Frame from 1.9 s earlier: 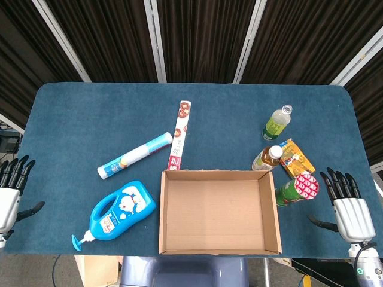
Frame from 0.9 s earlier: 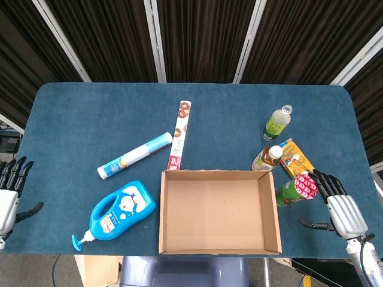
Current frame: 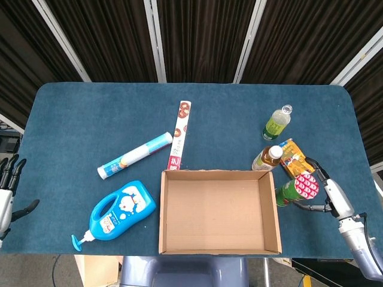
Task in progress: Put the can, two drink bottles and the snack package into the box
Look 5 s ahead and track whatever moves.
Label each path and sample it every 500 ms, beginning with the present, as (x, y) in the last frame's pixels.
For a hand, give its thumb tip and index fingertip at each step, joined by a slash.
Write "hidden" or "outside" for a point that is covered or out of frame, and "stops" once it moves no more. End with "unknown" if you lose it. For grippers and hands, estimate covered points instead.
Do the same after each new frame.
green can with red lid: (296, 191) (295, 194) (296, 187) (283, 176) (239, 192) (208, 226) (197, 242) stops
right robot hand: (292, 202)/(305, 159) (288, 200)/(294, 176) (288, 192)/(293, 172) (270, 189)/(277, 163) (224, 207)/(228, 180) (211, 210)/(214, 163) (234, 185)/(243, 131) (259, 166)/(268, 127) (264, 166)/(268, 142) (258, 166)/(262, 143) (259, 165)/(263, 147)

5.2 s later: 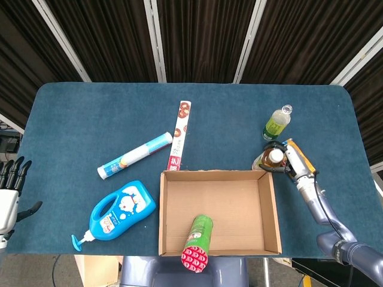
amber drink bottle with white cap: (266, 162) (263, 164) (248, 163) (236, 170) (242, 199) (248, 228) stops
clear drink bottle with green label: (276, 123) (276, 123) (276, 123) (276, 123) (276, 123) (276, 123) (276, 123) (276, 123) (276, 123) (272, 122) (266, 125)
left robot hand: (41, 203)/(31, 161) (41, 203)/(30, 162) (40, 204)/(29, 163) (40, 206)/(27, 165) (42, 208)/(30, 168) (39, 209)/(27, 168) (42, 206)/(33, 165) (42, 202)/(33, 162) (42, 200)/(35, 160) (45, 200)/(39, 160) (44, 203)/(38, 162)
right robot hand: (260, 165)/(263, 149) (259, 161)/(263, 152) (243, 158)/(247, 150) (231, 163)/(236, 153) (242, 175)/(249, 159) (240, 184)/(250, 133) (276, 143)/(295, 99) (291, 129)/(312, 93) (277, 132)/(295, 101) (262, 131)/(277, 105) (262, 120)/(274, 106)

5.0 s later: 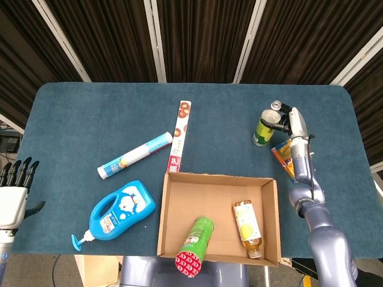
clear drink bottle with green label: (266, 125) (250, 118) (223, 144) (227, 186) (191, 204) (202, 196) (203, 191) (203, 196) (203, 199) stops
left robot hand: (44, 203)/(38, 162) (42, 205)/(34, 163) (38, 208)/(27, 167) (35, 212)/(23, 170) (33, 211)/(20, 170) (36, 209)/(26, 168) (43, 205)/(37, 164) (42, 203)/(34, 161) stops
right robot hand: (262, 120)/(274, 106) (245, 116)/(259, 99) (217, 144)/(229, 120) (228, 187)/(240, 155) (233, 197)/(242, 147) (268, 161)/(281, 114) (287, 143)/(303, 104) (271, 161)/(281, 125) (268, 165)/(278, 130) (273, 166)/(283, 135) (274, 167)/(283, 142)

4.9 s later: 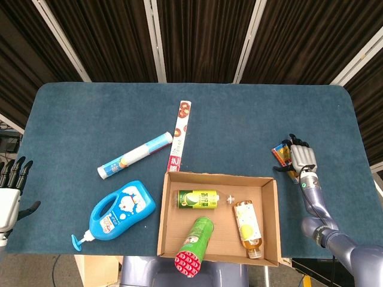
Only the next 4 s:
clear drink bottle with green label: (203, 199) (203, 199) (203, 199) (203, 199) (203, 199) (203, 199) (203, 196) (203, 190) (203, 190)
orange snack package: (292, 161) (291, 164) (285, 160) (271, 149) (259, 167) (245, 201) (224, 215) (218, 216) (218, 216)
left robot hand: (39, 202)/(32, 161) (38, 202)/(30, 161) (37, 202)/(28, 161) (36, 202)/(27, 162) (36, 205)/(25, 164) (30, 207)/(15, 166) (24, 208)/(7, 167) (26, 207)/(11, 166) (38, 207)/(29, 167)
right robot hand: (274, 167)/(282, 142) (277, 165)/(285, 143) (272, 160)/(279, 137) (257, 150)/(263, 124) (245, 169)/(252, 139) (228, 202)/(234, 172) (222, 207)/(228, 159) (254, 186)/(266, 138) (305, 190)/(323, 146)

